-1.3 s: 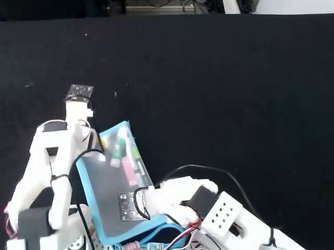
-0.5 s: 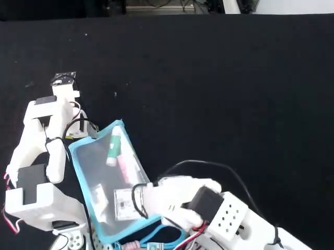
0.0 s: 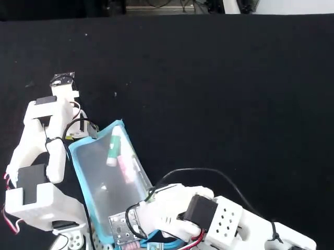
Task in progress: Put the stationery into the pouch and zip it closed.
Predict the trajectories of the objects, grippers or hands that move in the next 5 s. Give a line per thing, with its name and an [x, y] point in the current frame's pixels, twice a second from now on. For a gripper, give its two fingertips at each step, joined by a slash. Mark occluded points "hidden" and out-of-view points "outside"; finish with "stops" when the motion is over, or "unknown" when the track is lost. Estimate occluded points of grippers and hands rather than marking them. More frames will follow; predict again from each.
translucent pouch with blue trim: [114, 181] [110, 167] [106, 153] [104, 142] [106, 141] [108, 140] [109, 140] [109, 140] [109, 140] [109, 140] [112, 137]
left gripper: [73, 139]/[94, 137] [76, 132]/[89, 132] [79, 125]/[83, 127] [81, 120]/[78, 124] [81, 128]/[78, 132] [82, 136]/[78, 140] [81, 138]/[77, 143] [79, 138]/[75, 143] [77, 138]/[73, 143] stops
right gripper: [146, 219]/[150, 198] [147, 196]/[152, 176] [148, 174]/[154, 154] [148, 161]/[154, 142] [139, 183]/[145, 166] [131, 205]/[137, 191] [129, 214]/[134, 202] [132, 214]/[136, 204] [134, 214]/[139, 207] [143, 201]/[147, 195] [164, 175]/[169, 170]

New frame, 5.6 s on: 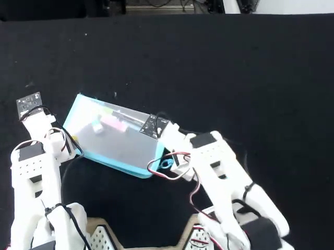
translucent pouch with blue trim: [115, 135] [115, 135] [117, 133] [117, 114] [109, 105] [106, 108] [104, 110] [98, 113] [94, 115] [92, 117] [92, 118]
left gripper: [76, 138]/[73, 143] [76, 138]/[73, 143] [81, 138]/[78, 143] [87, 141]/[81, 142] [99, 138]/[73, 135] [104, 134]/[79, 130] [110, 129]/[85, 125] [101, 129]/[87, 126] [94, 131]/[88, 129] [95, 134]/[89, 131] [96, 134]/[90, 132]
right gripper: [176, 165]/[181, 160] [172, 167]/[177, 162] [173, 153]/[178, 149] [159, 127]/[164, 122] [145, 105]/[150, 101] [139, 111]/[144, 107] [133, 117]/[138, 112] [139, 107]/[144, 103] [140, 107]/[145, 100] [130, 123]/[138, 112] [128, 127]/[138, 113]

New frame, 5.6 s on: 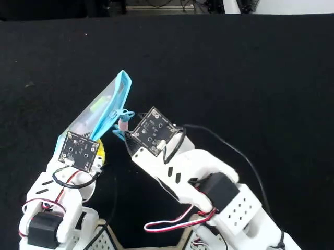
right gripper: [124, 131]/[138, 114] [121, 126]/[136, 104] [121, 126]/[136, 106] [121, 124]/[132, 110] [120, 122]/[129, 111] [120, 121]/[126, 110] [121, 120]/[128, 109] [124, 118]/[131, 110] [125, 117]/[131, 110] [127, 116]/[131, 107] [129, 102]/[134, 91]

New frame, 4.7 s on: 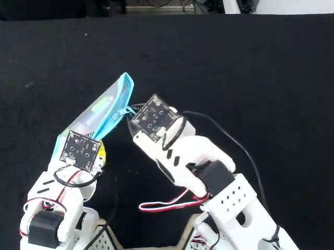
translucent pouch with blue trim: [92, 120] [92, 121] [91, 122] [91, 122] [91, 122] [91, 122] [91, 122] [92, 124] [92, 126] [90, 128] [88, 127]
right gripper: [127, 115]/[131, 106] [134, 94]/[140, 85] [151, 77]/[156, 74] [152, 84]/[159, 80] [126, 107]/[136, 96] [131, 98]/[140, 93] [135, 94]/[142, 85] [142, 90]/[147, 84] [145, 90]/[150, 84] [147, 92]/[152, 86] [153, 98]/[159, 94]

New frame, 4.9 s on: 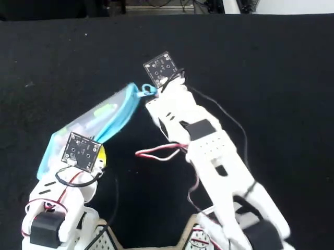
translucent pouch with blue trim: [89, 130] [84, 117] [80, 104] [92, 112] [96, 121] [102, 138] [112, 158] [112, 158] [112, 157] [113, 156] [117, 152]
left gripper: [100, 139]/[94, 136] [94, 121]/[88, 120] [89, 104]/[81, 104] [111, 108]/[104, 106] [124, 115]/[117, 111] [125, 120]/[107, 115] [114, 126]/[85, 121] [99, 141]/[77, 138] [84, 156]/[69, 155] [78, 165]/[67, 165] [85, 165]/[75, 164]
right gripper: [151, 95]/[158, 91] [159, 109]/[167, 105] [168, 123]/[176, 120] [168, 124]/[176, 121] [168, 125]/[176, 123] [168, 127]/[176, 123] [175, 131]/[183, 128] [194, 141]/[201, 139] [212, 151]/[219, 151] [223, 158]/[229, 158] [223, 160]/[229, 160]

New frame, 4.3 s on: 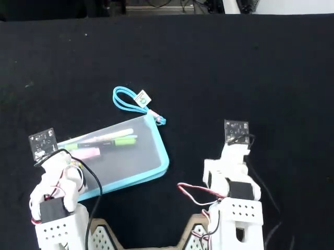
translucent pouch with blue trim: [112, 157] [116, 153] [119, 150] [123, 146] [123, 146] [123, 146] [127, 144] [134, 140] [139, 137] stops
left gripper: [76, 165]/[64, 165] [82, 165]/[72, 164] [89, 165]/[80, 164] [95, 165]/[88, 164] [73, 167]/[65, 168] [68, 166]/[61, 167] [74, 165]/[67, 165] stops

